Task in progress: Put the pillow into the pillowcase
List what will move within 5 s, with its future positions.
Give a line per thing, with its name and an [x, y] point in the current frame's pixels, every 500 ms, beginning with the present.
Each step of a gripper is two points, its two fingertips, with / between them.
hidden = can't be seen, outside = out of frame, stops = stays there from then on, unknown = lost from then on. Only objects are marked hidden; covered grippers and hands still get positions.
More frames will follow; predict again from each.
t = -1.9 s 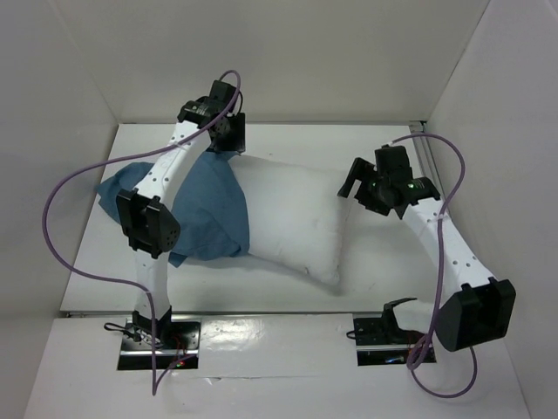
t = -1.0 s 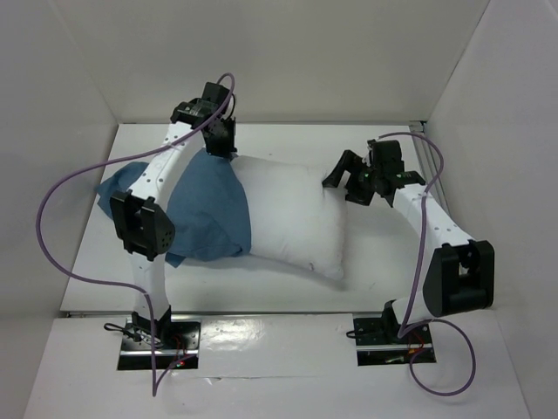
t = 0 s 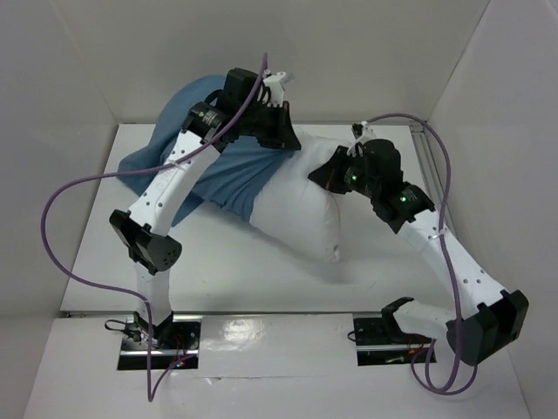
white pillow: [263, 175] [256, 189] [267, 183] [267, 183] [267, 183] [267, 183] [270, 181] [260, 164] [256, 178] [253, 233] [260, 206]
blue pillowcase: [205, 153] [226, 145] [223, 143] [223, 143] [223, 143] [223, 143] [224, 143] [219, 147] [206, 171] [191, 240] [166, 198]
robot's left gripper: [302, 147]/[302, 147] [296, 171]/[314, 173] [205, 192]/[233, 193] [206, 207]/[228, 205] [211, 195]/[221, 193] [217, 189]/[217, 189] [229, 193]/[229, 193] [271, 167]/[271, 167] [296, 166]/[296, 166] [273, 166]/[273, 166] [263, 159]/[284, 161]
robot's right gripper: [309, 176]/[309, 176] [306, 201]/[320, 204] [332, 196]/[360, 202] [325, 208]/[351, 214] [324, 210]/[351, 217] [299, 235]/[323, 236] [271, 258]/[289, 258] [290, 191]/[290, 191] [307, 188]/[307, 188] [331, 210]/[331, 210] [313, 175]/[343, 180]

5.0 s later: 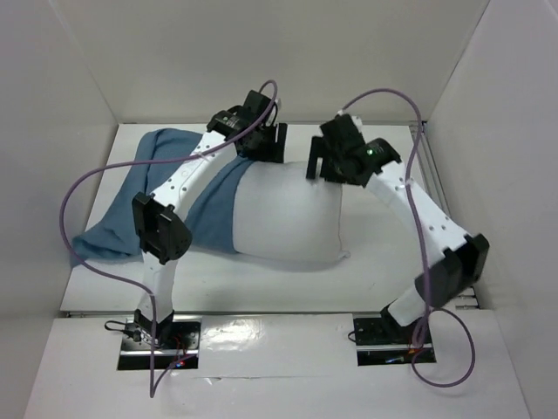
white pillow: [260, 207] [270, 173] [270, 177] [270, 179] [270, 179] [268, 179] [274, 169] [264, 191] [254, 212] [251, 220] [249, 217]
blue pillowcase: [166, 199] [193, 173] [192, 175] [191, 176] [191, 176] [191, 176] [207, 177] [195, 205] [182, 234] [178, 244] [176, 244]
robot's left gripper: [263, 159]/[284, 161] [239, 114]/[249, 115] [236, 162]/[258, 165] [230, 195]/[253, 199] [221, 195]/[237, 196] [238, 196]/[238, 196] [318, 167]/[318, 167] [287, 174]/[306, 177] [231, 162]/[253, 159] [245, 176]/[247, 176] [233, 167]/[234, 167]
robot's right gripper: [314, 175]/[343, 179] [355, 151]/[380, 164] [340, 174]/[364, 184] [337, 188]/[361, 198] [337, 189]/[361, 198] [322, 194]/[324, 195] [311, 164]/[311, 164] [305, 219]/[306, 220] [306, 203]/[327, 209] [300, 201]/[321, 208] [299, 193]/[299, 193]

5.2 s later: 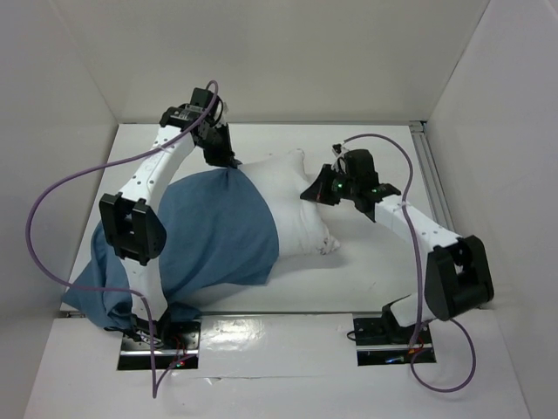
white pillow: [248, 216] [251, 207] [265, 171] [321, 174] [355, 180] [355, 180] [355, 180] [355, 180] [347, 176] [295, 164] [286, 230]
blue pillowcase: [175, 244] [188, 214] [239, 119] [314, 136] [329, 142] [329, 142] [329, 142] [329, 142] [326, 144] [266, 147] [239, 231]
robot's left gripper: [234, 167]/[234, 167] [259, 162]/[259, 162] [323, 161]/[323, 161] [305, 174]/[326, 173] [252, 210]/[275, 214] [294, 217]/[313, 229] [299, 210]/[316, 222] [305, 201]/[305, 201] [309, 211]/[309, 211] [342, 202]/[342, 202] [324, 174]/[324, 174]
robot's right gripper: [304, 196]/[304, 196] [306, 205]/[306, 205] [290, 206]/[290, 206] [330, 206]/[332, 207] [372, 205]/[395, 223] [370, 222]/[392, 242] [368, 222]/[391, 243] [364, 225]/[387, 244] [356, 245]/[357, 246] [345, 201]/[345, 201] [346, 186]/[346, 186]

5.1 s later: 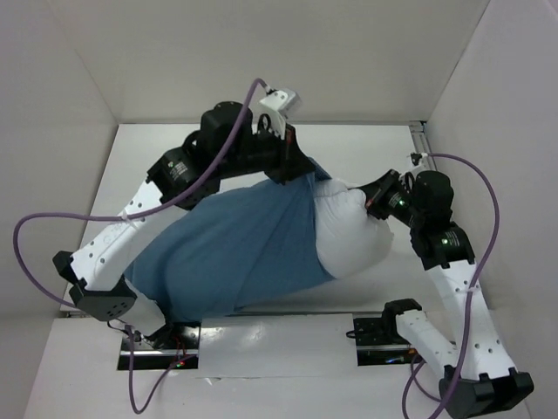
white pillow: [284, 242] [280, 230] [278, 230] [284, 212] [290, 193] [275, 212] [271, 236] [274, 242] [274, 243] [273, 244] [273, 224]
blue pillowcase: [235, 247] [212, 228] [209, 227] [221, 215] [234, 202] [221, 211] [230, 232] [239, 244] [240, 246] [239, 245] [240, 223]
robot's left gripper: [315, 163]/[315, 163] [288, 145]/[308, 148] [282, 192]/[304, 199] [281, 200]/[281, 200] [333, 161]/[333, 161] [327, 233]/[327, 233] [362, 214]/[362, 214] [381, 230]/[381, 230] [324, 200]/[342, 203] [226, 242]/[252, 243] [238, 226]/[260, 225]
robot's right gripper: [346, 191]/[346, 191] [347, 193]/[358, 206] [366, 190]/[385, 208] [342, 216]/[360, 226] [322, 172]/[322, 172] [329, 219]/[329, 219] [363, 183]/[363, 183] [340, 203]/[340, 203] [343, 203]/[352, 223] [348, 231]/[370, 247] [341, 246]/[342, 247]

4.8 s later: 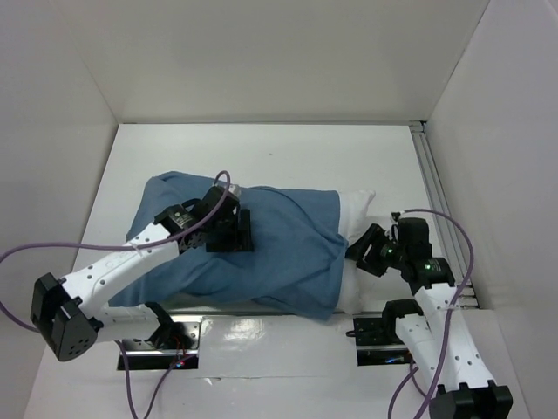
white pillow: [273, 244] [274, 198] [270, 186] [269, 185] [269, 185] [269, 183] [259, 158] [238, 200] [250, 215] [269, 217] [269, 212]
blue pillowcase: [239, 244] [241, 194] [237, 181] [235, 181] [235, 181] [235, 179] [230, 159] [196, 198] [215, 209] [239, 200] [238, 197]
robot's left gripper: [230, 248]/[253, 247] [243, 176]/[264, 176] [279, 217]/[301, 224] [289, 256]/[312, 263] [294, 251]/[295, 251] [297, 242]/[297, 242] [360, 165]/[360, 165] [327, 175]/[327, 175] [320, 131]/[326, 130] [297, 169]/[314, 174] [287, 264]/[308, 273]
robot's right gripper: [342, 254]/[353, 263] [336, 210]/[337, 210] [344, 196]/[362, 209] [344, 220]/[365, 234] [341, 223]/[362, 236] [331, 230]/[346, 240] [314, 157]/[314, 157] [296, 199]/[296, 199] [320, 189]/[320, 189] [360, 193]/[372, 209] [357, 225]/[376, 241]

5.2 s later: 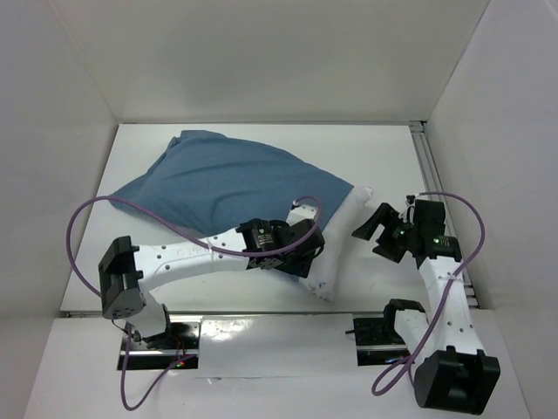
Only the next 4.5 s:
white pillow: [269, 210] [269, 210] [250, 192] [238, 189] [242, 198] stops
blue pillowcase: [237, 196] [237, 196] [225, 187] [219, 184] [224, 191] stops
robot's left gripper: [284, 261]/[305, 268] [294, 262]/[294, 262] [303, 254]/[303, 254] [340, 226]/[340, 226] [328, 213]/[342, 220] [221, 197]/[246, 194] [163, 230]/[186, 216] [156, 225]/[177, 209] stops
robot's right gripper: [354, 233]/[373, 249] [338, 255]/[354, 265] [303, 254]/[303, 254] [282, 217]/[282, 217] [304, 224]/[317, 232] [338, 233]/[357, 245] [298, 279]/[319, 276] [290, 275]/[313, 273] [289, 279]/[307, 281] [303, 266]/[303, 266]

